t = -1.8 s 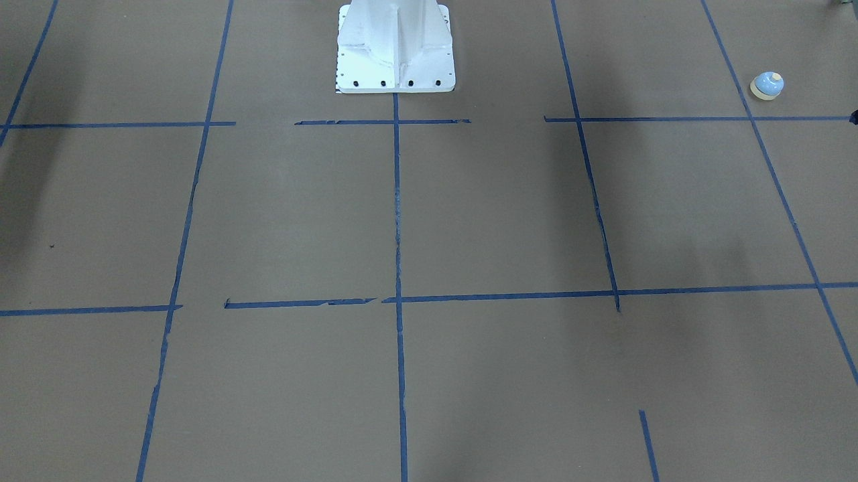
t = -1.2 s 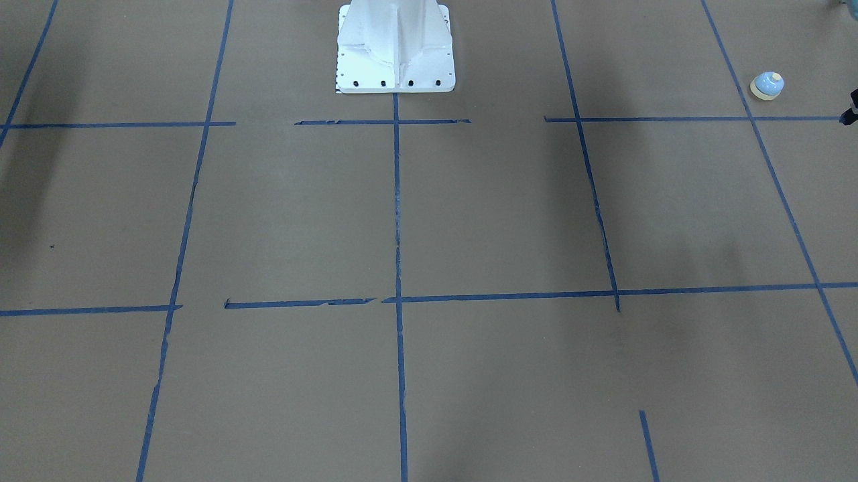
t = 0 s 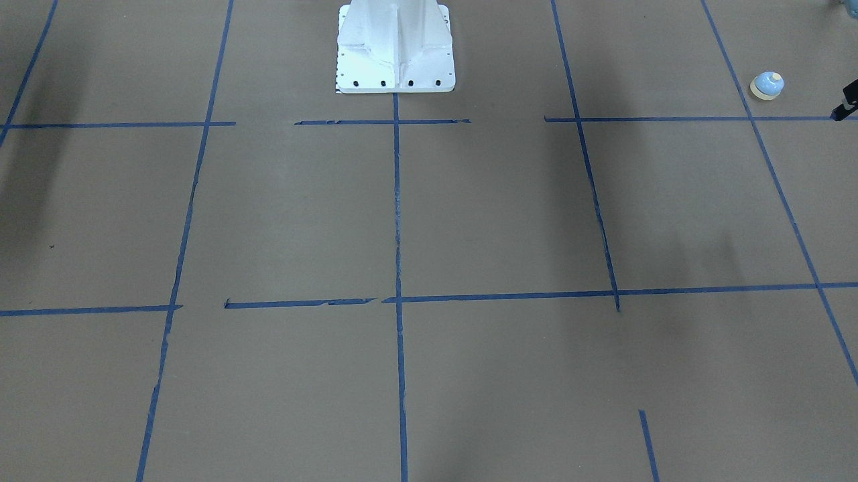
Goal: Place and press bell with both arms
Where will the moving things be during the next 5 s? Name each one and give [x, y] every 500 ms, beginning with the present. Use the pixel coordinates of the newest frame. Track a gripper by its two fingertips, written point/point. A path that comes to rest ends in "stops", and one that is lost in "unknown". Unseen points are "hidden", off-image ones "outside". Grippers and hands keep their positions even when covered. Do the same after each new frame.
blue and white bell: [767, 86] [767, 86] [767, 86] [767, 86] [767, 86] [767, 86] [767, 86] [767, 86] [738, 97] [703, 110] [668, 123]
robot's left gripper: outside/[838, 117] outside/[816, 120] [830, 116]/[786, 109] [825, 109]/[784, 103] [805, 94]/[766, 85] [797, 84]/[761, 74] [790, 88]/[754, 76] [786, 93]/[751, 82] [773, 94]/[747, 86] [727, 107]/[703, 98] [642, 150]/[619, 141]

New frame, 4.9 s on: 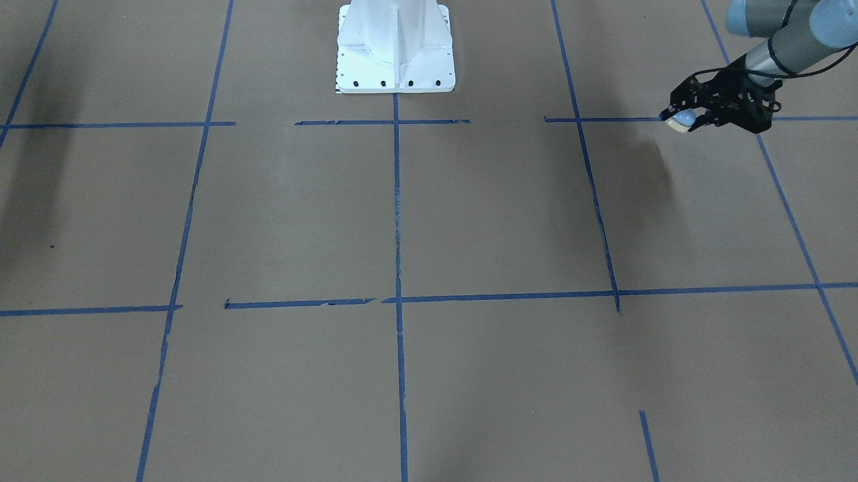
blue and white bell: [682, 118] [546, 163] [447, 201] [417, 225] [398, 240] [396, 243] stops
robot's left gripper: [653, 146]/[630, 136] [532, 176]/[504, 170] [445, 213]/[413, 211] [418, 228]/[386, 228] [416, 233]/[384, 233] [418, 237]/[374, 236] [413, 240]/[363, 238] [504, 209]/[454, 206] [626, 188]/[576, 180] [692, 182]/[641, 172] [694, 183]/[643, 172]
robot's right gripper: outside outside outside outside outside outside outside [10, 186]/outside [171, 201]/[116, 206] [339, 213]/[291, 208] [372, 238]/[367, 237]

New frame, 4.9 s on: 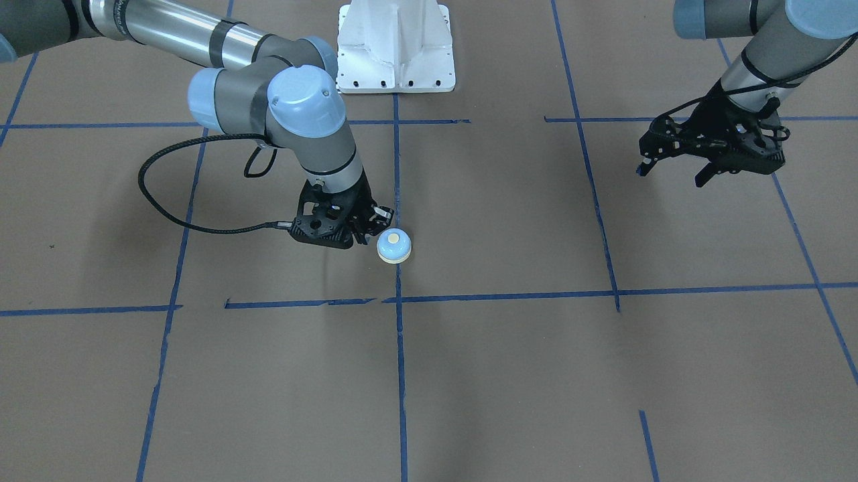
robot's left gripper: [694, 183]/[643, 172] [694, 182]/[643, 171] [694, 182]/[643, 171] [694, 181]/[643, 171] [695, 181]/[644, 170] [707, 177]/[657, 168] [752, 167]/[701, 156] [851, 146]/[799, 132] outside/[835, 113] outside/[844, 104] outside/[845, 103]
robot's right gripper: [372, 238]/[362, 236] [383, 235]/[383, 235] [390, 230]/[390, 230] [399, 233]/[399, 233] [378, 217]/[378, 217] [225, 216]/[225, 216] outside outside outside outside outside

